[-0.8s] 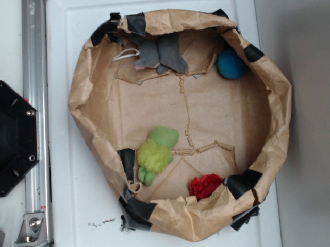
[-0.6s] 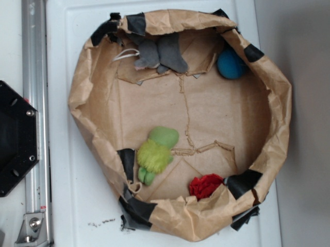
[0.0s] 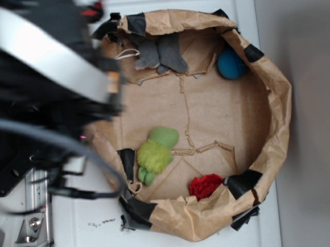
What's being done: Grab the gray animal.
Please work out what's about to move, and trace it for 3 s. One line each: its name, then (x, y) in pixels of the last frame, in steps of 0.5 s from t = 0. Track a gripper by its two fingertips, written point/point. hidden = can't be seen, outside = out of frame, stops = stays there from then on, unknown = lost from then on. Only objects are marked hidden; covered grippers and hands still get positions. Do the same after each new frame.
robot's right gripper: (82, 82)/(72, 156) (178, 106)/(148, 157) (190, 48)/(165, 95) (177, 40)/(154, 83) (174, 34)/(150, 76) (173, 30)/(157, 63) (170, 37)/(157, 67)

